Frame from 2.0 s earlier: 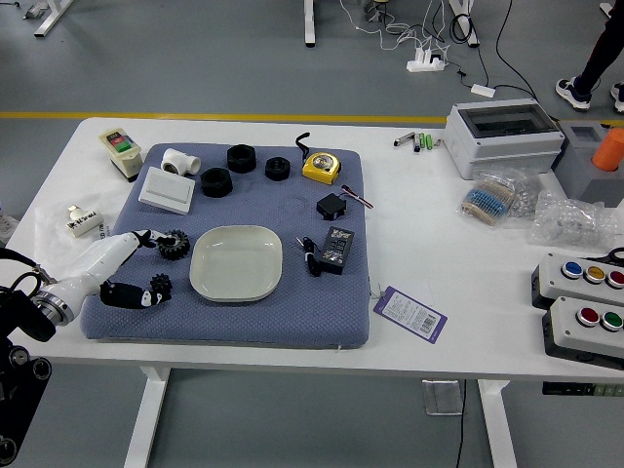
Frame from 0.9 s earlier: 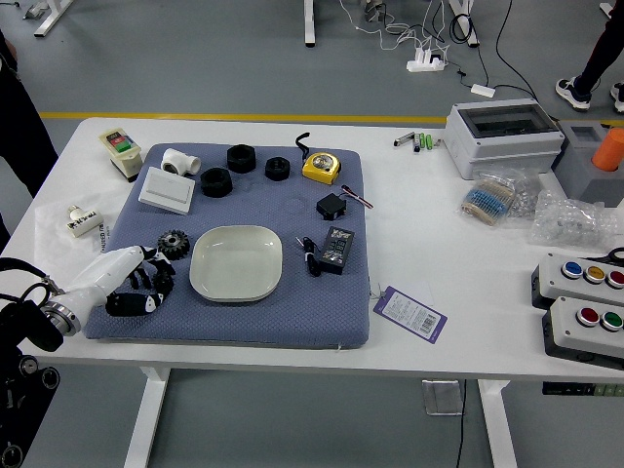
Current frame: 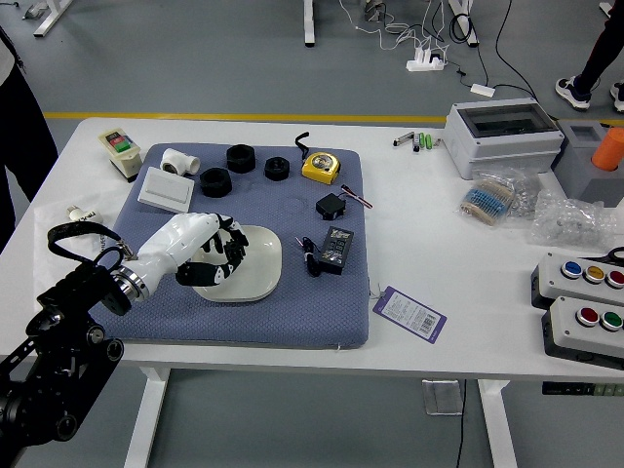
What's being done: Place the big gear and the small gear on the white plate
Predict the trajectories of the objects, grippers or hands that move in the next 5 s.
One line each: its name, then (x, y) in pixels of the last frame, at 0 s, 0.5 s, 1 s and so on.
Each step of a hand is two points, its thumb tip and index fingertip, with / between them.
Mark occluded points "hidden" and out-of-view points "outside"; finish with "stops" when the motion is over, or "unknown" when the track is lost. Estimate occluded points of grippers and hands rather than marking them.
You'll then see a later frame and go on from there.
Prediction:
small black gear: (234, 252) (255, 266) stops
big black gear: hidden hidden (174, 245) (174, 245) (174, 245) (173, 245) (173, 245) (186, 206) (213, 232) (225, 265) (227, 267)
white and black five-fingered robot hand: (235, 264)/(246, 244) (244, 273)/(239, 211) (201, 263)/(210, 205) (179, 262)/(197, 211) (175, 266)/(191, 220) (176, 266)/(188, 229) (174, 262)/(186, 234) (187, 225)/(200, 192) (211, 252)/(228, 220) (219, 282)/(232, 250) (226, 279)/(238, 237)

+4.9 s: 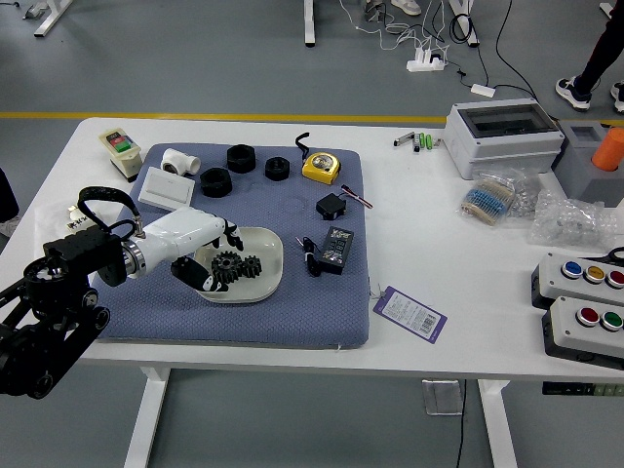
white and black five-fingered robot hand: (227, 288)/(242, 248) (208, 242)/(210, 198) (147, 207)/(134, 179) (112, 226)/(114, 202) (100, 239)/(115, 213) (101, 222)/(121, 209) (105, 202)/(127, 199) (116, 200)/(137, 197) (110, 194)/(133, 191) (104, 191)/(129, 187) (101, 188)/(128, 186)

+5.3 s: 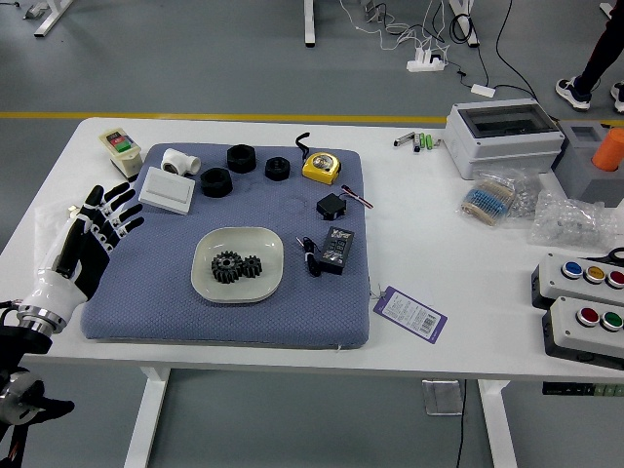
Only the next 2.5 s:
white and black five-fingered robot hand: (98, 187)/(128, 185) (97, 189)/(126, 187) (92, 187)/(121, 184) (89, 186)/(118, 183) (87, 187)/(116, 185) (86, 189)/(113, 187)

